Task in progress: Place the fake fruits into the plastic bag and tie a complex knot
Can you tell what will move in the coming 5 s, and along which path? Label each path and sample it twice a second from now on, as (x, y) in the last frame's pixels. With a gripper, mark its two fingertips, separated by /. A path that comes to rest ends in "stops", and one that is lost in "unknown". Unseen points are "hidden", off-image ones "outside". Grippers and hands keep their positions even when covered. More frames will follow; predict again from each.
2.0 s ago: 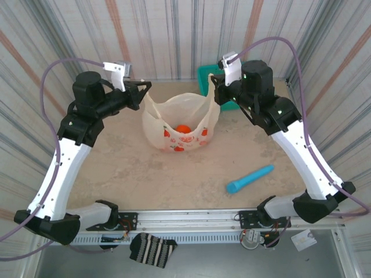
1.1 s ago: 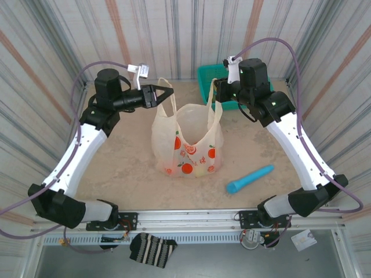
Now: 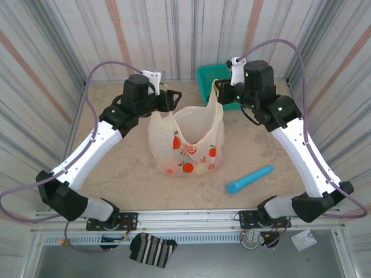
fruit-printed plastic bag: (187, 138) (185, 138) (185, 138) (185, 136) (187, 129) (184, 114) (184, 120) (183, 126) (182, 129) stops
orange fake fruit: hidden hidden (195, 149) (195, 148) hidden (192, 122) (193, 127) (193, 132) (193, 136) stops
robot's left gripper: (169, 94)/(180, 95) (163, 96)/(176, 95) (159, 101)/(170, 98) (160, 91)/(173, 87) (168, 71)/(178, 68) (169, 75)/(169, 75) (173, 81)/(174, 81) (181, 77)/(181, 77) (176, 80)/(182, 81) (156, 102)/(167, 112) (154, 108)/(171, 124)
robot's right gripper: (217, 84)/(217, 84) (216, 83)/(216, 83) (215, 82)/(215, 82) (213, 84)/(213, 84) (216, 82)/(216, 82) (230, 73)/(230, 73) (208, 79)/(221, 74) (175, 105)/(184, 96) (172, 95)/(172, 95) (172, 103)/(172, 103) (169, 107)/(169, 107)

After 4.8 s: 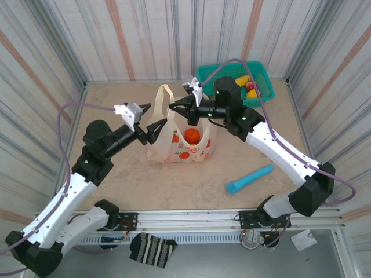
fruit-printed plastic bag: (181, 130) (181, 130) (183, 130) (184, 131) (184, 131) (184, 130) (186, 127) (186, 127) (186, 128) (186, 125) (184, 123)
robot's left gripper: (151, 106)/(165, 119) (162, 103)/(178, 119) (177, 111)/(177, 112) (177, 112)/(177, 112) (178, 113)/(178, 113) (175, 112)/(175, 112) (167, 106)/(178, 117) (172, 104)/(183, 118) (177, 107)/(180, 111) (176, 108)/(177, 108) (169, 108)/(169, 108)
robot's right gripper: (170, 106)/(170, 106) (168, 108)/(168, 108) (168, 105)/(171, 99) (169, 97)/(174, 92) (175, 99)/(179, 96) (177, 93)/(177, 93) (178, 88)/(178, 88) (177, 87)/(177, 87) (181, 88)/(181, 88) (186, 87)/(190, 86) (215, 85)/(226, 78)

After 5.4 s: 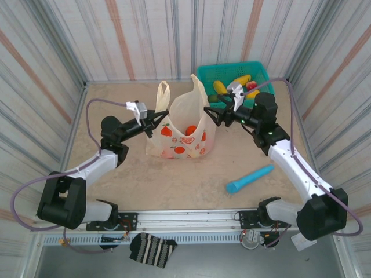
fruit-printed plastic bag: (183, 124) (183, 128) (183, 129) (182, 129) stops
robot's left gripper: (168, 111)/(168, 112) (173, 121)/(173, 121) (169, 121)/(169, 121) (164, 116)/(164, 116) (150, 108)/(150, 108) (158, 111)/(158, 111) (158, 111)/(158, 111) (163, 115)/(163, 115) (164, 115)/(164, 115) (164, 114)/(164, 114) (165, 111)/(165, 111)
robot's right gripper: (205, 108)/(217, 96) (196, 105)/(205, 90) (187, 92)/(191, 81) (191, 100)/(191, 100) (203, 114)/(203, 114) (210, 106)/(218, 96) (192, 132)/(202, 110) (190, 111)/(200, 91) (183, 106)/(184, 94) (185, 100)/(185, 91) (186, 114)/(185, 107)

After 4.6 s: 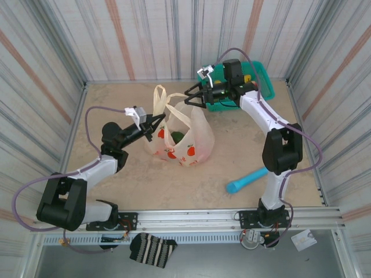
fruit-printed plastic bag: (181, 132) (180, 132) (181, 131) (181, 130) (182, 131) (182, 129) (176, 123) (172, 127) stops
orange fake fruit: hidden (194, 136) (194, 136) (194, 136) hidden hidden hidden hidden hidden (180, 129) (181, 129)
robot's left gripper: (165, 115)/(165, 115) (166, 109)/(166, 109) (168, 110)/(168, 110) (171, 107)/(171, 107) (173, 114)/(173, 114) (166, 113)/(166, 113) (140, 100)/(141, 100) (146, 110)/(146, 110) (146, 111)/(146, 111) (150, 113)/(150, 113) (154, 115)/(154, 115)
robot's right gripper: (185, 102)/(185, 94) (187, 117)/(187, 108) (189, 112)/(192, 102) (185, 115)/(194, 94) (181, 107)/(193, 87) (193, 81)/(193, 81) (213, 76)/(213, 76) (207, 109)/(214, 99) (206, 128)/(219, 110) (188, 98)/(200, 86) (176, 86)/(176, 86)

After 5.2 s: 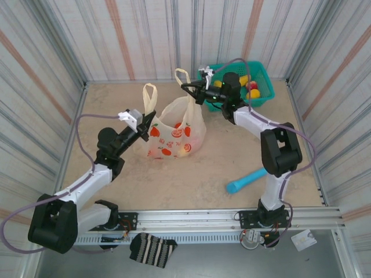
fruit-printed plastic bag: (174, 126) (177, 128) (178, 133) (178, 135) stops
orange fake fruit: (181, 129) hidden (189, 137) stops
robot's left gripper: (155, 112)/(155, 112) (168, 101)/(168, 101) (179, 114)/(179, 114) (179, 114)/(179, 115) (179, 115)/(179, 115) (179, 118)/(179, 118) (180, 118)/(181, 121) (180, 117)/(181, 122) (179, 118)/(180, 120) (179, 119)/(179, 119) (178, 117)/(178, 117)
robot's right gripper: (181, 86)/(181, 86) (184, 102)/(184, 102) (183, 107)/(183, 107) (179, 113)/(179, 113) (183, 111)/(183, 111) (182, 117)/(182, 117) (183, 116)/(183, 116) (182, 118)/(182, 118) (180, 120)/(180, 120) (181, 122)/(182, 116) (186, 123)/(188, 115)

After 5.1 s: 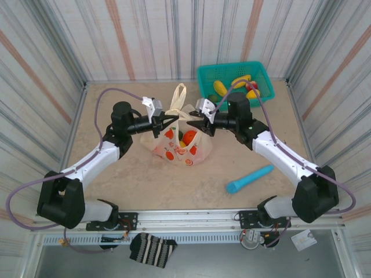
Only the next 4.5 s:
robot's left gripper: (178, 117)/(178, 117) (178, 117)/(178, 117) (178, 116)/(179, 119) (178, 116)/(180, 121) (179, 118)/(179, 118) (178, 115)/(178, 115) (180, 120)/(180, 120) stops
robot's right gripper: (187, 122)/(190, 114) (184, 118)/(184, 118) (180, 119)/(180, 119) (178, 121)/(178, 121) (179, 122)/(179, 122) (191, 100)/(197, 91) (182, 89)/(189, 89) (181, 95)/(186, 96) (181, 99)/(184, 99) (186, 99)/(186, 99)

